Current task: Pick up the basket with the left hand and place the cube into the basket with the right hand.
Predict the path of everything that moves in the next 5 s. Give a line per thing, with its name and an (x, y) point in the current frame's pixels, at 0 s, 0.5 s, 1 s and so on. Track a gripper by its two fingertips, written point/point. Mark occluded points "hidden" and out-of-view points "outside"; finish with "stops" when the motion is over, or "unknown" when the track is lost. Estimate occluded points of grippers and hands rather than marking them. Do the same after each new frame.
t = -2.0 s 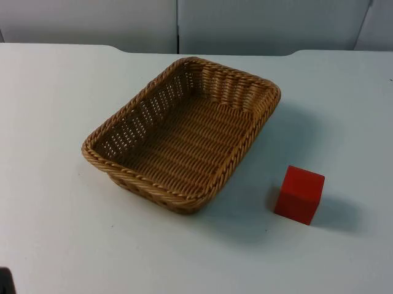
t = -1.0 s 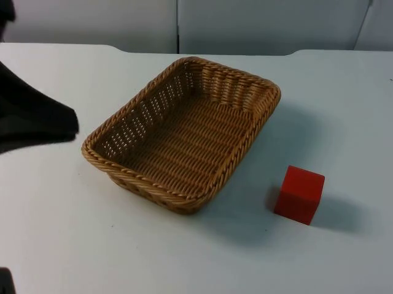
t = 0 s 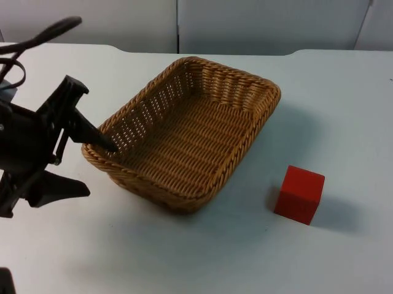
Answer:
brown wicker basket: (182, 134) (189, 123) (196, 113) (201, 103) (199, 96) (196, 109) stops
left gripper: (117, 149)/(89, 192) (121, 145)/(100, 177) (124, 141)/(111, 162) (125, 134)/(117, 146) (112, 120)/(104, 133) (103, 127)/(94, 140) stops

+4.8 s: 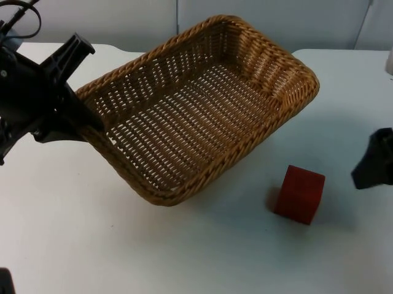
brown wicker basket: (197, 110) (197, 110) (197, 110) (197, 110) (197, 110) (197, 110) (193, 114) stops
red cube: (300, 195) (300, 195) (300, 195) (305, 182) (360, 102) (392, 15) (272, 101) (233, 92) (226, 94) (227, 118) (229, 122)
right gripper: (356, 183)/(392, 190) (279, 145)/(347, 150) (273, 171)/(334, 175) (276, 179)/(328, 184) (340, 103)/(381, 108) (372, 15)/(392, 18) (259, 110)/(286, 90) (221, 103)/(248, 79) (214, 106)/(240, 82) (185, 53)/(212, 24) outside

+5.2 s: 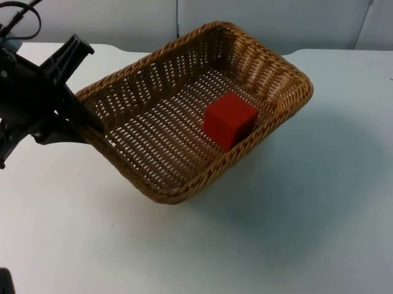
brown wicker basket: (194, 112) (202, 148) (202, 152) (208, 123) (211, 114) (212, 118) stops
red cube: (230, 121) (237, 152) (237, 155) (240, 140) (236, 132) (229, 131) stops
left gripper: (103, 130)/(95, 143) (120, 164)/(111, 177) (121, 173)/(111, 187) (111, 90)/(104, 102) (81, 47)/(76, 58) (39, 31)/(35, 43) outside outside outside outside outside

